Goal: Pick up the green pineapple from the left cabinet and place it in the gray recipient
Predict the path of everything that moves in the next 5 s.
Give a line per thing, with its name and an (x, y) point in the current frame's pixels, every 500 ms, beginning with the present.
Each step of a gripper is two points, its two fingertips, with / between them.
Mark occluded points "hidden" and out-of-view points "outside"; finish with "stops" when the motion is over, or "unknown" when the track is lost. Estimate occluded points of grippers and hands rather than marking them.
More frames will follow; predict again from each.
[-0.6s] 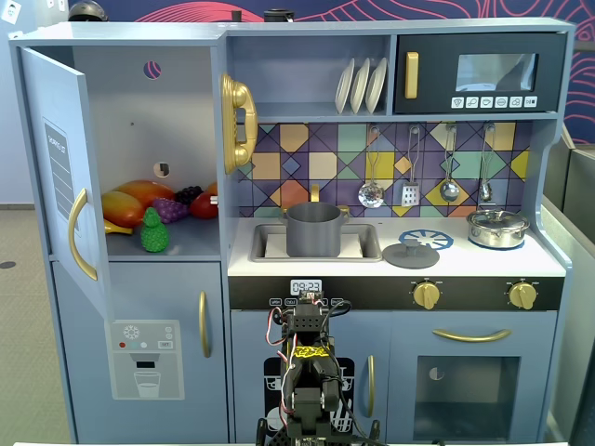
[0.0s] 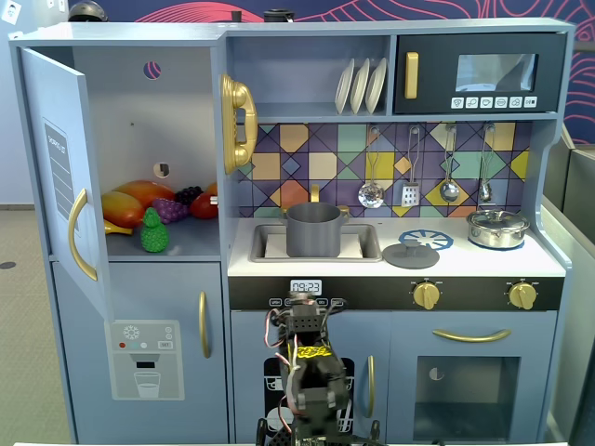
green toy pineapple: (154, 231) (154, 231) (154, 231) (154, 231) (154, 231) (154, 231) (154, 231) (153, 231) (151, 217) (211, 190) (292, 167)
black robot gripper: (297, 301)/(304, 301) (234, 280)/(240, 279) (171, 258)/(177, 257) (139, 247)/(182, 231) (134, 244)/(174, 227) (130, 243)/(170, 225) (126, 243)/(165, 226) (132, 242)/(159, 230) (135, 227)/(159, 215) (195, 204)/(222, 195) (284, 187)/(309, 185)

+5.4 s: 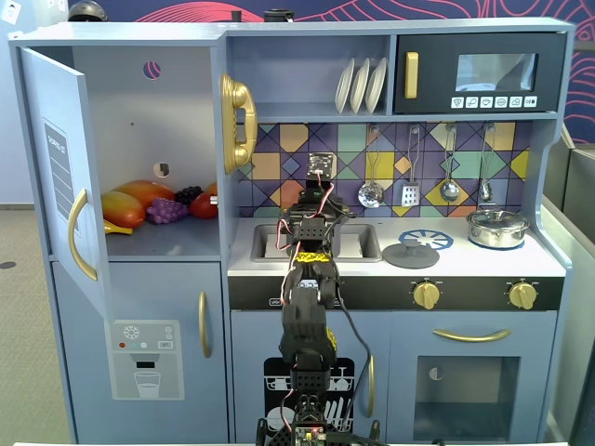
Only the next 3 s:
black robot gripper: (304, 190)/(328, 190) (286, 198)/(326, 195) (300, 206)/(318, 205) (305, 248)/(313, 248) (308, 297)/(315, 297) (308, 302)/(316, 302) (308, 302)/(315, 302)

